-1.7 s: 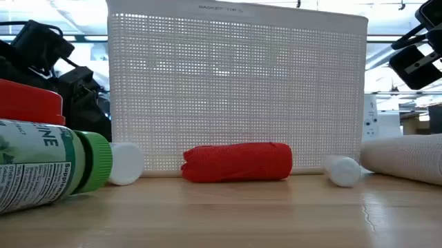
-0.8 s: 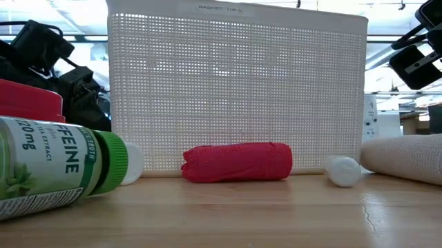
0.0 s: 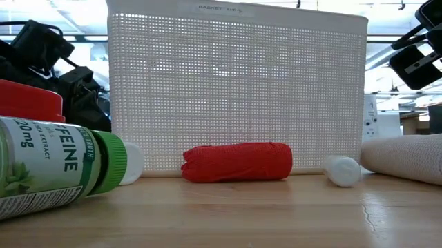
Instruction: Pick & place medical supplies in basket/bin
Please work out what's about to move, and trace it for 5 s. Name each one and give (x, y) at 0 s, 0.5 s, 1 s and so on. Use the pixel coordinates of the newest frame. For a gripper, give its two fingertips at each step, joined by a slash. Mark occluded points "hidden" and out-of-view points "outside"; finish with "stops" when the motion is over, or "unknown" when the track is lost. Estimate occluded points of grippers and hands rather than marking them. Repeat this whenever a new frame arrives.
robot's left gripper: (108, 141)/(112, 132) (108, 141)/(112, 132) (108, 141)/(112, 132) (108, 141)/(112, 132) (108, 141)/(112, 132) (108, 141)/(112, 132) (108, 141)/(112, 132) (110, 139)/(113, 130) (110, 138)/(114, 129) (113, 131)/(120, 117) (113, 105)/(119, 88)
robot's right gripper: outside outside outside outside outside outside outside (361, 28)/(356, 35) (360, 19)/(355, 27) (354, 19)/(351, 27) (355, 12)/(351, 20)

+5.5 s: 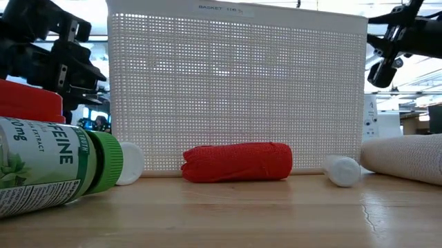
white mesh basket: (237, 91) (237, 91) (237, 91) (237, 91) (237, 91) (237, 91) (244, 91) (254, 91) stops
robot's left gripper: (97, 103)/(102, 84) (92, 123)/(99, 105) (85, 133)/(93, 115) (86, 125)/(94, 106) (54, 81)/(57, 54) (43, 106)/(44, 85) (71, 108)/(76, 103) (93, 129)/(102, 134) (77, 157)/(97, 160) (85, 148)/(105, 145) (90, 147)/(119, 128)
robot's right gripper: (349, 22)/(347, 27) (345, 28)/(344, 34) (348, 20)/(346, 25) (366, 69)/(370, 86) (412, 113)/(423, 127) (417, 128)/(427, 137) (416, 128)/(427, 137) (415, 129)/(427, 137) (414, 131)/(424, 139) (417, 134)/(428, 141) (423, 140)/(434, 146)

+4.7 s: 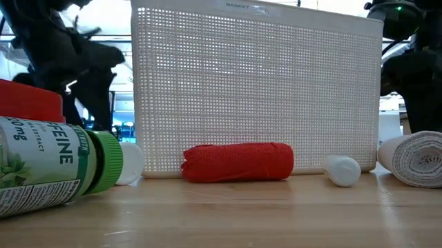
robot's left gripper: (83, 134)/(108, 127) (97, 162)/(125, 140) (86, 157)/(116, 152) (65, 170)/(93, 167) (80, 158)/(97, 156) (116, 86)/(129, 77) (181, 4)/outside (195, 23)/(210, 15) (129, 9)/outside (62, 92)/(27, 87) (75, 54)/(55, 36)
robot's right gripper: (417, 134)/(428, 141) (423, 141)/(434, 147) (422, 141)/(434, 147) (418, 141)/(430, 147) (417, 141)/(429, 147) (415, 141)/(427, 147) (410, 140)/(423, 146) (409, 140)/(422, 146) (412, 140)/(423, 146) stops

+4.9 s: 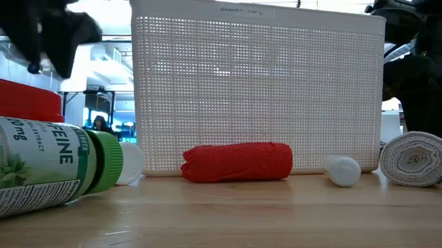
green-capped caffeine bottle: (46, 167) (46, 167) (46, 167) (46, 167) (46, 167) (50, 166) (52, 165) (86, 15) hidden hidden hidden
robot's left gripper: (65, 75)/(41, 63) (76, 49)/(79, 20) (52, 60)/(77, 17) (32, 92)/(91, 73) outside/(24, 137) outside outside/(6, 227) (39, 30)/outside outside (218, 31)/(231, 22) (207, 27)/(227, 11)
robot's right gripper: (414, 139)/(428, 146) (415, 139)/(427, 146) (424, 140)/(425, 146) (427, 142)/(426, 148) (430, 146)/(429, 151) (431, 148)/(431, 153) (431, 148)/(431, 153) (431, 148)/(431, 153) (428, 148)/(428, 153) (418, 147)/(421, 152) (419, 147)/(420, 152)

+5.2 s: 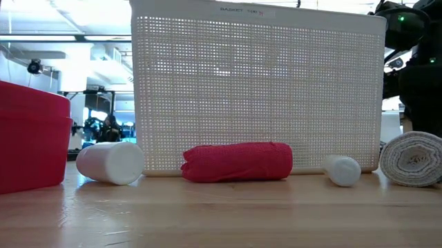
white mesh basket: (257, 91) (248, 90) (240, 89) (239, 89) (249, 88) (247, 90) (245, 90) (238, 90) (229, 90) stops
large beige bandage roll: (413, 159) (413, 159) (413, 159) (413, 159) (413, 159) (413, 159) (413, 159) (412, 158) (419, 160) (419, 160) (423, 161)
robot's left gripper: (199, 1)/outside (105, 7)/outside (92, 80)/(121, 70) (104, 14)/outside outside outside outside outside outside outside outside
robot's right gripper: (420, 147)/(420, 152) (365, 101)/(364, 116) (331, 90)/(336, 104) (427, 100)/(420, 111) outside outside (416, 120)/outside (401, 145)/(439, 158) (423, 137)/outside outside outside/(438, 149)

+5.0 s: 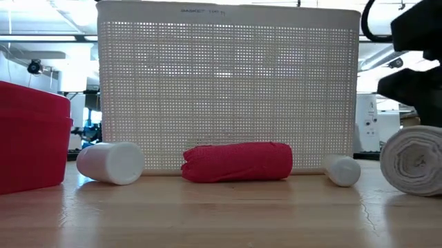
white mesh basket: (228, 90) (228, 90) (228, 90) (228, 90) (228, 90) (228, 90) (228, 90) (228, 90) (227, 91) (227, 93) (238, 92)
large beige bandage roll: (423, 161) (421, 161) (410, 115) hidden hidden hidden hidden hidden hidden hidden hidden
small white gauze roll: (342, 171) (342, 171) (342, 171) (342, 171) (342, 171) (342, 171) (342, 171) (342, 171) (342, 171) (345, 165) (358, 144)
robot's left gripper: outside outside outside outside outside (100, 4)/outside stops
robot's right gripper: outside/(438, 149) outside outside outside (278, 40)/(281, 55) outside/(342, 12) outside/(423, 71) (429, 119)/(366, 98) (379, 155)/(316, 137) (360, 185)/(316, 173) (365, 120)/(360, 120)

